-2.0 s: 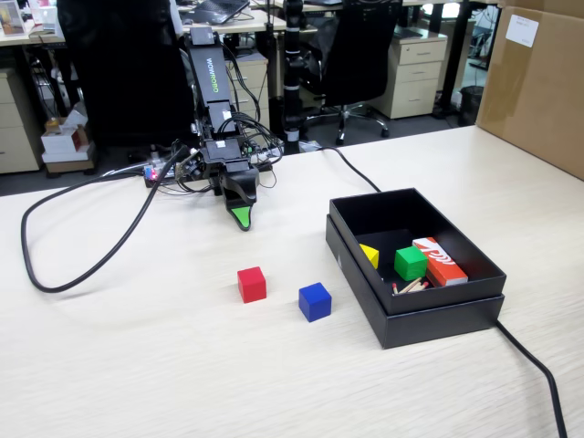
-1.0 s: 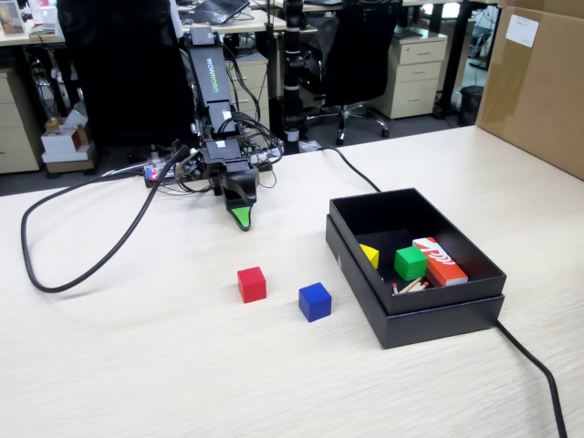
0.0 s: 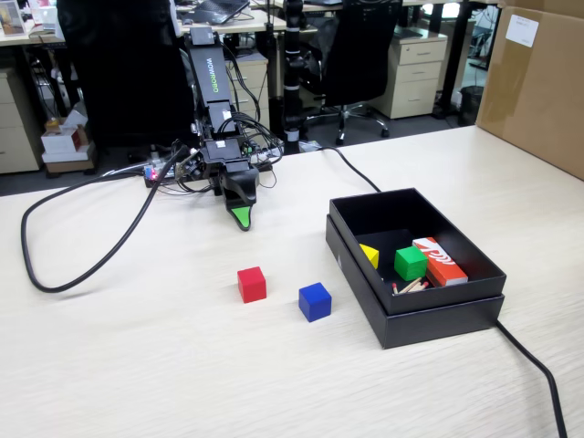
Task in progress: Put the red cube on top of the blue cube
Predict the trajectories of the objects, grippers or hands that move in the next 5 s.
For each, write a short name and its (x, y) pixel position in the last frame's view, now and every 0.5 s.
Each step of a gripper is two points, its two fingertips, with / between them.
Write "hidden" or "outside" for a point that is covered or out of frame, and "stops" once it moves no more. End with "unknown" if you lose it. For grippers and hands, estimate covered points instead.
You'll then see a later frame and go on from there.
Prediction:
red cube: (252, 285) (252, 285) (252, 285) (252, 285) (252, 285) (252, 285) (252, 285) (252, 286) (272, 277) (292, 269) (305, 266)
black robot gripper: (245, 230)/(246, 228) (239, 218)/(244, 211) (235, 207)/(242, 205) (240, 240)/(255, 245) (241, 268)/(256, 281) (246, 280)/(258, 295) (247, 283)/(255, 299) (248, 286)/(252, 303) (267, 279)/(272, 295) (286, 272)/(292, 287) (299, 270)/(305, 284)

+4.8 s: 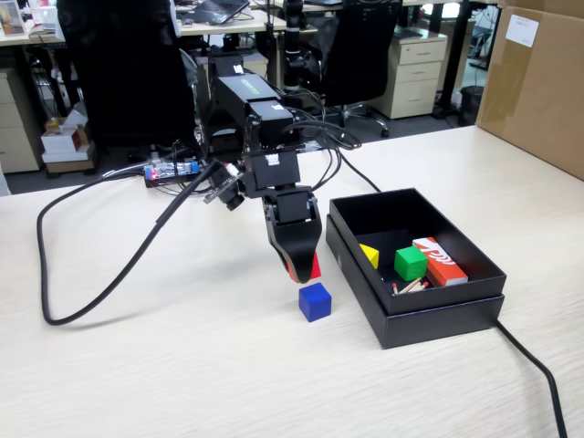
red cube: (304, 264) (307, 269) (310, 274) (313, 278) (315, 282) stops
black robot gripper: (297, 268)/(304, 282) (300, 273)/(307, 287) (303, 278)/(310, 292) (306, 281)/(313, 296) (307, 282)/(320, 294) (302, 267)/(321, 272) (283, 225)/(301, 221) (253, 213)/(262, 201) (242, 225)/(245, 217) (241, 230)/(242, 227) (241, 230)/(242, 227)

